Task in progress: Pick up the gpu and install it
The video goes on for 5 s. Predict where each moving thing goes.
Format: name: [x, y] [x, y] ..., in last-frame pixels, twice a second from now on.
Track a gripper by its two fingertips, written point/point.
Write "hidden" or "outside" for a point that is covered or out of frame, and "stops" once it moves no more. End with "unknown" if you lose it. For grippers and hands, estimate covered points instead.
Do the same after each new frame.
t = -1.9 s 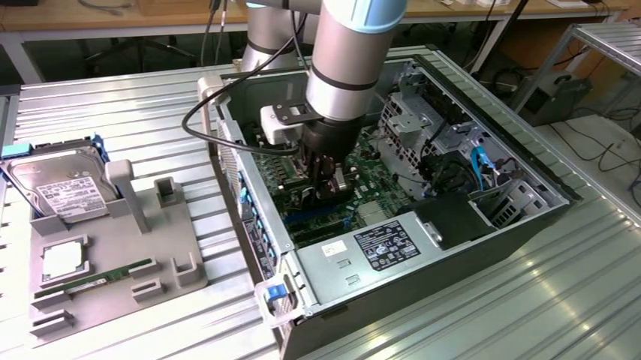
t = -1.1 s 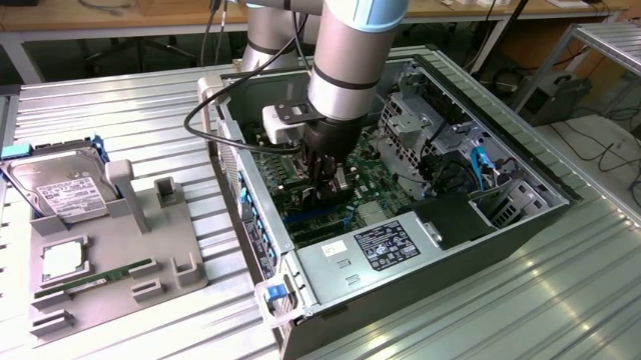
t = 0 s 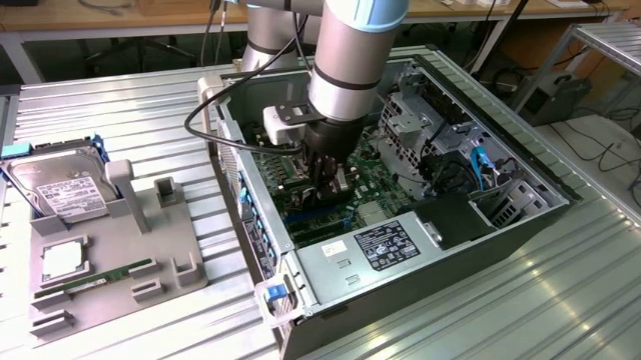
gripper: [314, 196]/[318, 204] [314, 197]/[318, 205] [314, 197]/[318, 205] [314, 198]/[318, 206] [314, 196]/[319, 207] [314, 192]/[321, 206] [316, 181]/[323, 195] [318, 173]/[325, 186] [321, 179]/[321, 180] [318, 181]/[318, 182] [312, 183]/[313, 184]

